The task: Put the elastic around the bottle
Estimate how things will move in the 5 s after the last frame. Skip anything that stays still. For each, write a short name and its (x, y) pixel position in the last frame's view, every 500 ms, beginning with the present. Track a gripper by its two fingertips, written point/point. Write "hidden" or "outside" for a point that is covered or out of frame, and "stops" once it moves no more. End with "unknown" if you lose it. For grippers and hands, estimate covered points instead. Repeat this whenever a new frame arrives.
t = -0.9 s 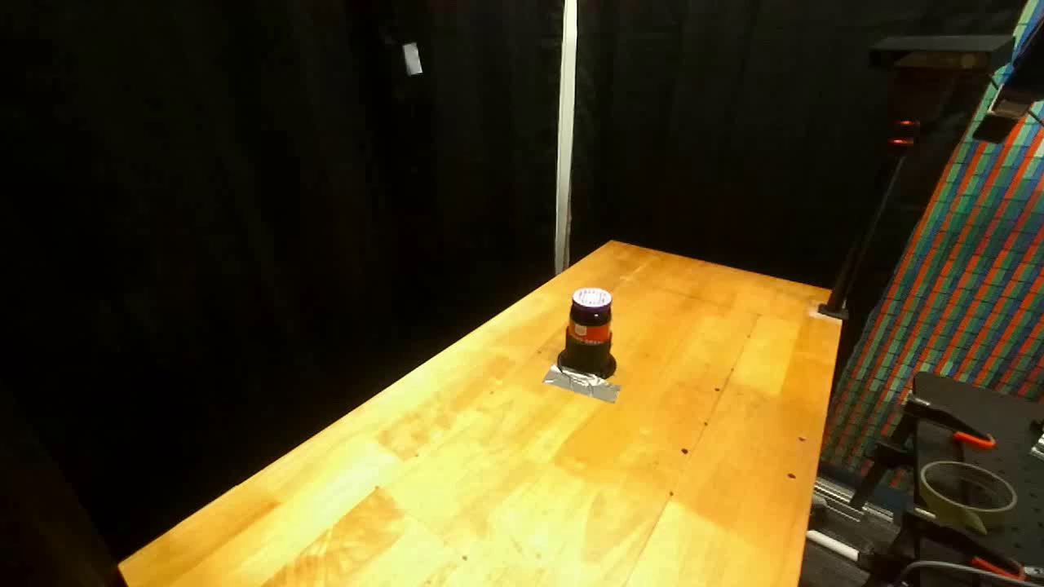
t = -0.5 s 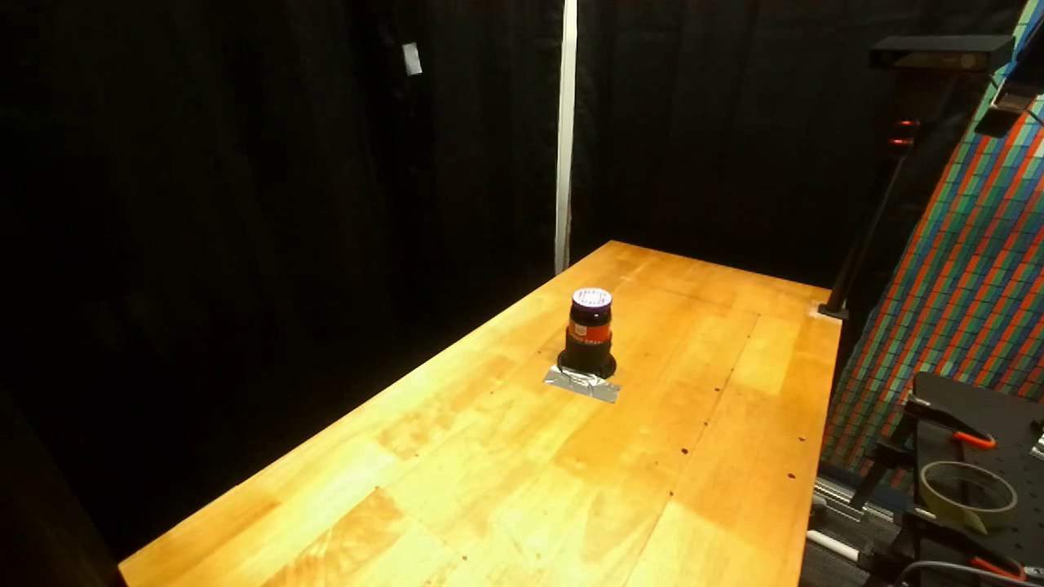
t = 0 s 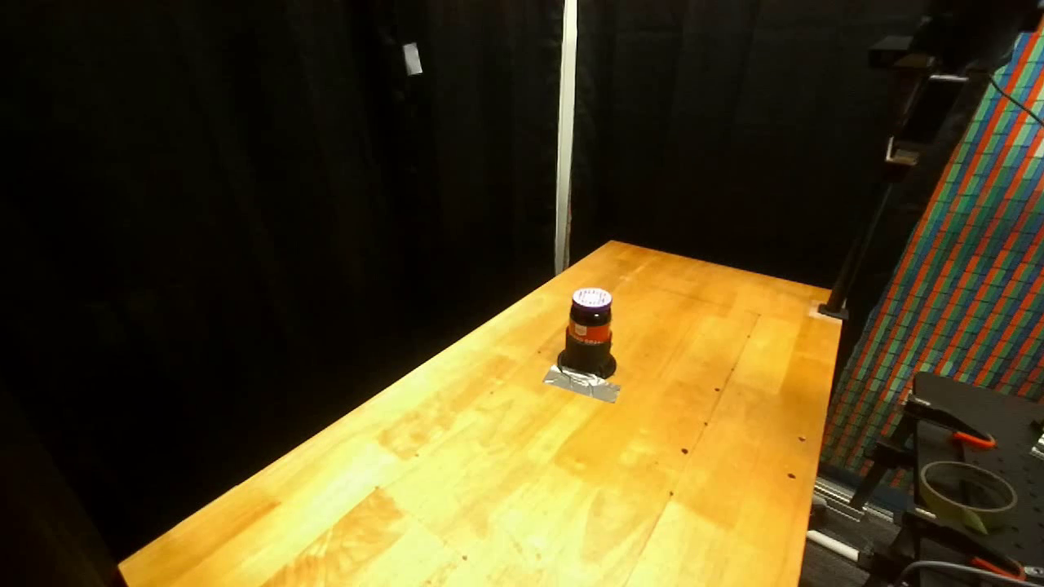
thin elastic band: (896, 158) (775, 213) (687, 245) (601, 276) (579, 290) (577, 301) (586, 310) (602, 313) (610, 315) (617, 317) (623, 316)
gripper: (898, 153)/(893, 177) (777, 225)/(774, 242) (665, 257)/(655, 275) (600, 274)/(586, 291) (587, 286)/(572, 302) (583, 296)/(568, 312) (595, 306)/(582, 324) (625, 303)/(616, 326) (655, 295)/(648, 321) (654, 305)/(648, 329) (663, 324)/(662, 333)

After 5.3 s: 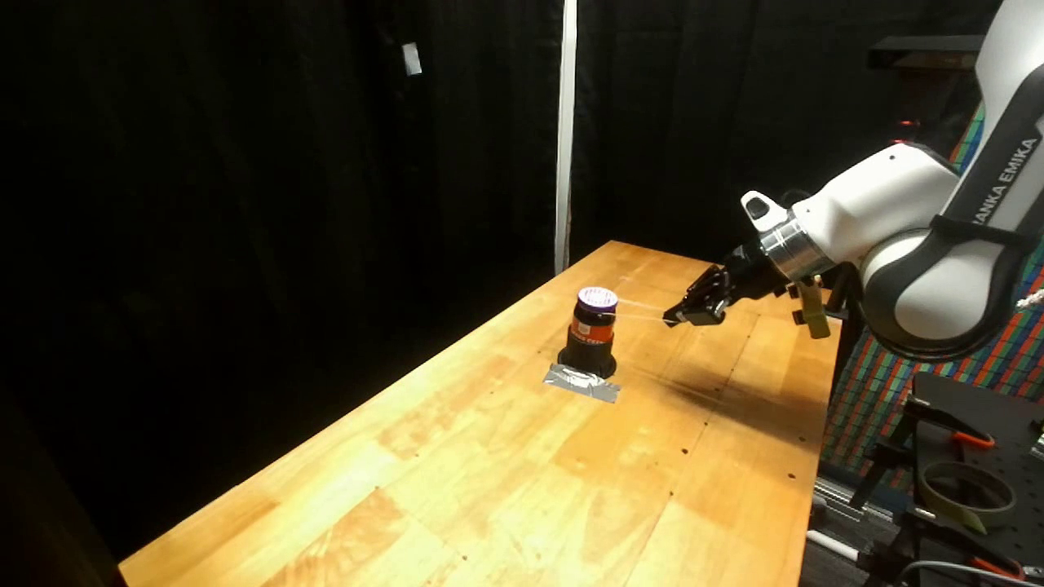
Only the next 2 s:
thin elastic band: (625, 311) (626, 308) (606, 307) (590, 310) (590, 310)
gripper: (666, 320)/(665, 324) (670, 309)/(668, 313) (654, 294)/(652, 298) (670, 311)/(664, 323) (716, 321)/(709, 352)

